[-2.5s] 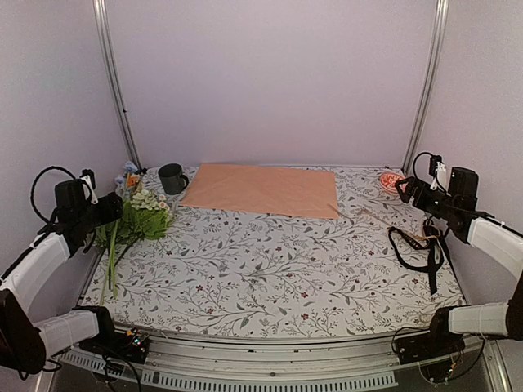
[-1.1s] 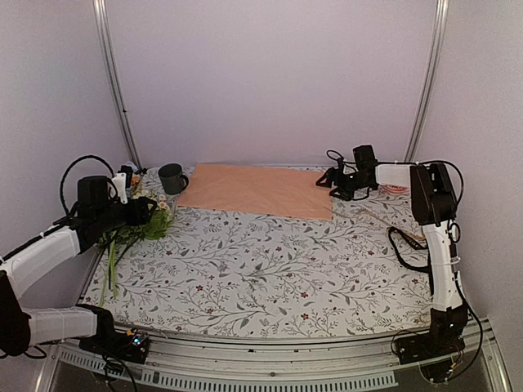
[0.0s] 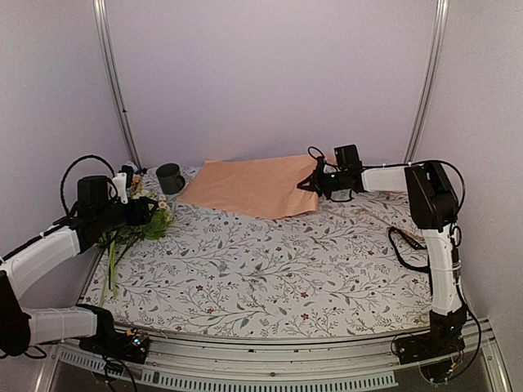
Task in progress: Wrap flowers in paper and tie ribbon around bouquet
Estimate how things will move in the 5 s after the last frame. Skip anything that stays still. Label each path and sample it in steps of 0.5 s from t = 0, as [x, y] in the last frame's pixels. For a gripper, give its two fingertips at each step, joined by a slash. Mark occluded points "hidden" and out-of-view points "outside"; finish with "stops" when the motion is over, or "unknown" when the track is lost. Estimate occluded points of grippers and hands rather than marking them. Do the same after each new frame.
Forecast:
peach wrapping paper: [257, 187] [284, 138] [267, 191] [277, 218] [276, 228] [271, 232] [272, 234] [275, 237] [276, 242] [275, 250] [273, 259]
robot's left gripper: [139, 204]/[158, 204] [139, 204]/[158, 204] [139, 203]/[157, 203] [139, 202]/[158, 202] [153, 201]/[169, 204] [210, 196]/[218, 225] [232, 209]/[233, 225] [237, 222]/[237, 222] [249, 252]/[249, 252] [255, 286]/[245, 321] [220, 238]/[230, 256]
robot's right gripper: [300, 185]/[300, 186] [292, 116]/[292, 116] [253, 263]/[252, 256] [269, 286]/[266, 256] [262, 275]/[265, 234] [260, 270]/[263, 227] [263, 271]/[265, 227] [280, 259]/[279, 219] [300, 244]/[294, 212] [284, 233]/[299, 216] [290, 245]/[313, 234]

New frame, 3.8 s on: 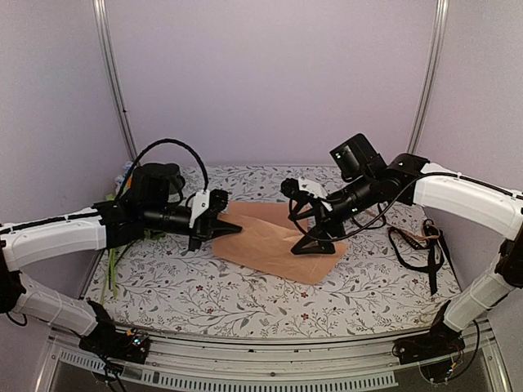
peach wrapping paper: [277, 239] [275, 248] [274, 256] [272, 264] [274, 238] [275, 235] stops
robot's left gripper: [241, 229]/[241, 229] [254, 285]/[249, 305] [241, 259]/[238, 294] [204, 240]/[221, 246] [197, 225]/[217, 228] [192, 227]/[213, 229] [192, 232]/[213, 234] [193, 233]/[214, 235] stops
robot's right gripper: [293, 252]/[291, 218] [291, 229]/[294, 202] [289, 245]/[311, 234] [285, 231]/[309, 220] [286, 205]/[307, 197] [238, 278]/[247, 262] [259, 304]/[268, 286] [265, 303]/[271, 291] [267, 303]/[273, 289] [266, 302]/[275, 284] [269, 303]/[276, 289]

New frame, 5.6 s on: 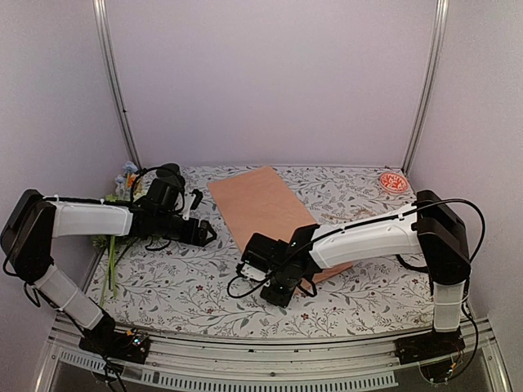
robot's left gripper: [196, 234]/[216, 237] [196, 234]/[217, 237] [196, 234]/[217, 237] [208, 235]/[226, 243] [244, 251]/[254, 278] [267, 252]/[271, 281] [269, 255]/[271, 283] [257, 252]/[260, 279] [247, 240]/[256, 263] [247, 241]/[256, 264] [235, 234]/[247, 251]
robot's right gripper: [272, 299]/[277, 288] [273, 302]/[277, 293] [276, 295]/[277, 294] [281, 278]/[281, 277] [281, 264]/[281, 263] [281, 270]/[282, 270] [282, 269]/[283, 268] [281, 272]/[287, 267] [273, 297]/[282, 280] [272, 293]/[281, 276] [271, 297]/[278, 280]

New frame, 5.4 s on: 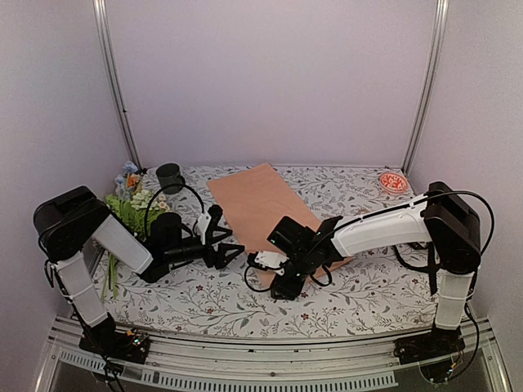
peach wrapping paper: [275, 229] [275, 229] [275, 229] [275, 229] [275, 228] [270, 231] [267, 230] [277, 219] [296, 215] [295, 229] [282, 234]
robot's left gripper: [232, 233]/[244, 248] [231, 234]/[243, 249] [231, 234]/[243, 250] [231, 234]/[243, 250] [231, 235]/[243, 251] [230, 234]/[242, 251] [263, 216]/[274, 242] [251, 255]/[261, 277] [251, 262]/[260, 283] [245, 273]/[253, 292] [206, 259]/[220, 275]
robot's right gripper: [273, 298]/[280, 282] [276, 292]/[279, 285] [277, 288]/[279, 286] [277, 288]/[281, 281] [279, 284]/[281, 281] [278, 278]/[279, 278] [303, 175]/[303, 175] [340, 209]/[341, 209] [388, 223]/[391, 226] [399, 193]/[410, 199] [322, 227]/[333, 226]

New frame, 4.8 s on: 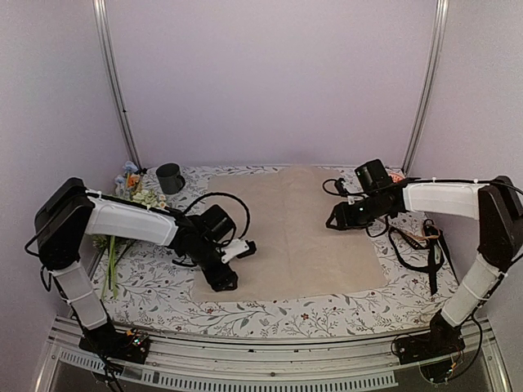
peach wrapping paper: [287, 236] [275, 233] [283, 246] [295, 256] [293, 253] [291, 250] stops
blue flower stem: [118, 214] [118, 214] [118, 214] [118, 214] [118, 214] [118, 214] [118, 214] [118, 214] [113, 198] [156, 139] [227, 101]
tan raffia string: [392, 226] [394, 227] [405, 234] [410, 244] [407, 243] stops
robot's left gripper: [224, 269]/[235, 288] [195, 244]/[211, 257] [197, 220]/[213, 233] [200, 199]/[217, 213] [191, 232]/[209, 244] [169, 205]/[189, 212] [104, 227]/[118, 223] [114, 235]/[122, 233] [115, 232]/[115, 232] [132, 158]/[133, 158] [253, 162]/[253, 162]
robot's right gripper: [329, 224]/[341, 224] [320, 249]/[331, 244] [296, 295]/[305, 288] [330, 241]/[342, 239] [337, 231]/[349, 229] [330, 212]/[342, 210] [326, 212]/[337, 209] [326, 216]/[337, 213] [327, 219]/[339, 216] [316, 204]/[325, 201] [252, 152]/[252, 142]

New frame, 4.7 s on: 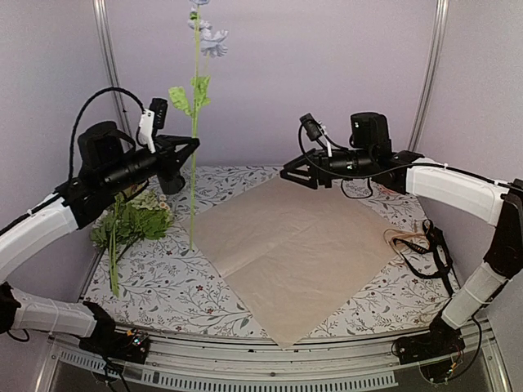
blue flower stem: [196, 94] [255, 108] [286, 161] [300, 199] [305, 207] stops
robot's left gripper: [197, 142]/[197, 142] [259, 167]/[260, 167] [238, 163]/[257, 175] [175, 185]/[204, 184] [167, 192]/[196, 191] [132, 196]/[161, 192] [108, 226]/[115, 224] [115, 243]/[119, 243] [105, 230]/[113, 229] [110, 242]/[117, 241] [115, 242]/[119, 241]
robot's right gripper: [281, 176]/[285, 170] [252, 140]/[252, 139] [282, 143]/[282, 144] [298, 194]/[299, 195] [303, 202]/[306, 204] [313, 183]/[322, 188] [329, 180]/[340, 181] [331, 188]/[343, 188] stops

